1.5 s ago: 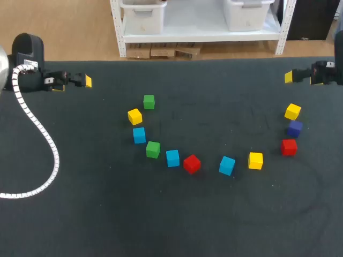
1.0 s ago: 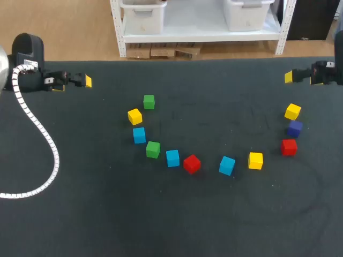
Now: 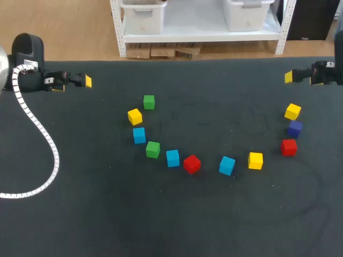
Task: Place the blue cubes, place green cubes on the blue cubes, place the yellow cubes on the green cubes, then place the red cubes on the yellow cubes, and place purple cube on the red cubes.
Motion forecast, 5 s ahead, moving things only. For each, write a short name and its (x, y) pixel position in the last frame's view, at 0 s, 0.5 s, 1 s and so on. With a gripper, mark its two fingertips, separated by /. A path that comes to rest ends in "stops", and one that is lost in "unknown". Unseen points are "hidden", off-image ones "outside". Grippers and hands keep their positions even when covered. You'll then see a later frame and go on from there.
robot's right gripper: (288, 80)/(311, 82) (288, 80)/(311, 82) (288, 80)/(311, 82) (288, 80)/(311, 82) (289, 78)/(313, 80) (283, 78)/(307, 72) (290, 84)/(309, 67) (299, 94)/(315, 76) (299, 109)/(312, 91) (298, 113)/(309, 95) (294, 117)/(303, 100)

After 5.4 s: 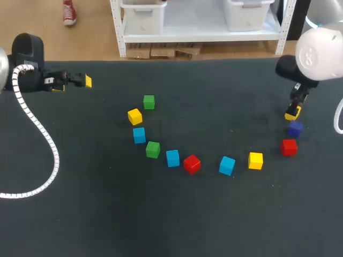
yellow cube: (293, 112) (294, 109) (283, 94) (266, 89) (258, 91) (270, 93) (288, 97) (288, 101) (292, 108) (285, 107) (285, 107)
robot's right gripper: (291, 119)/(301, 103) (293, 113)/(297, 107) (287, 97)/(289, 90) (265, 93)/(265, 85) (251, 96)/(250, 87) (270, 97)/(273, 90) (290, 101)/(294, 95) (287, 105)/(291, 99) (282, 107)/(291, 96) (272, 93)/(283, 77) (264, 98)/(273, 80)

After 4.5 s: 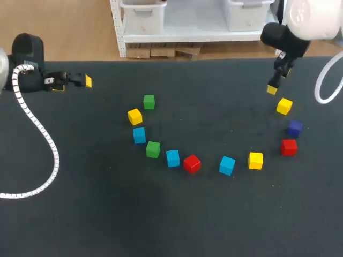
blue cube: (227, 166) (227, 166) (227, 166) (227, 166) (227, 166) (227, 166) (227, 166) (227, 166) (227, 166) (226, 157) (221, 142)
robot's right gripper: (272, 93)/(283, 77) (264, 98)/(273, 80) (245, 123)/(254, 102) (234, 146)/(246, 124) (233, 154)/(244, 131) (233, 154)/(244, 131) (225, 170)/(232, 145) (224, 172)/(231, 148) (225, 176)/(231, 152) (226, 164)/(228, 155) (225, 145)/(224, 136)

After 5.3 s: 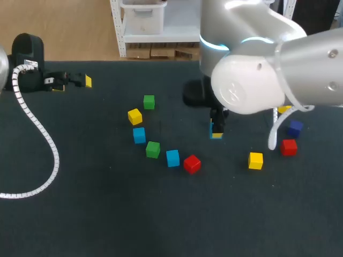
blue cube: (216, 131) (214, 127) (212, 124) (210, 124) (209, 125) (209, 125) (209, 125) (209, 125) hidden hidden hidden
robot's right gripper: (216, 136)/(215, 128) (211, 130)/(210, 123) (211, 128)/(210, 121) (211, 129)/(210, 122) (210, 133)/(208, 118) (206, 126)/(208, 106) (197, 136)/(198, 115) (187, 153)/(182, 128) (179, 164)/(173, 138) (178, 170)/(172, 145) (175, 172)/(170, 148)

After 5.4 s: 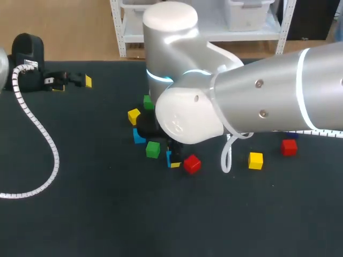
blue cube: (173, 159) (184, 144) (195, 129) (217, 127) (223, 126) (224, 124) stops
robot's right gripper: (175, 166)/(173, 155) (177, 160)/(175, 152) (193, 135)/(192, 127) (220, 133)/(220, 124) (227, 134)/(226, 127) (225, 130)/(225, 123) (223, 129)/(222, 122) stops

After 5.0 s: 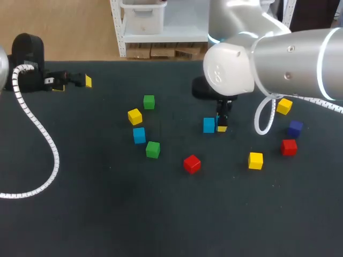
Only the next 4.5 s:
robot's right gripper: (221, 130)/(221, 122) (223, 131)/(222, 118) (224, 127)/(224, 120) (223, 129)/(223, 122) (223, 131)/(223, 124) (223, 132)/(223, 123) (224, 131)/(223, 111) (227, 123)/(227, 101) (246, 115)/(252, 91) (272, 113)/(281, 89)

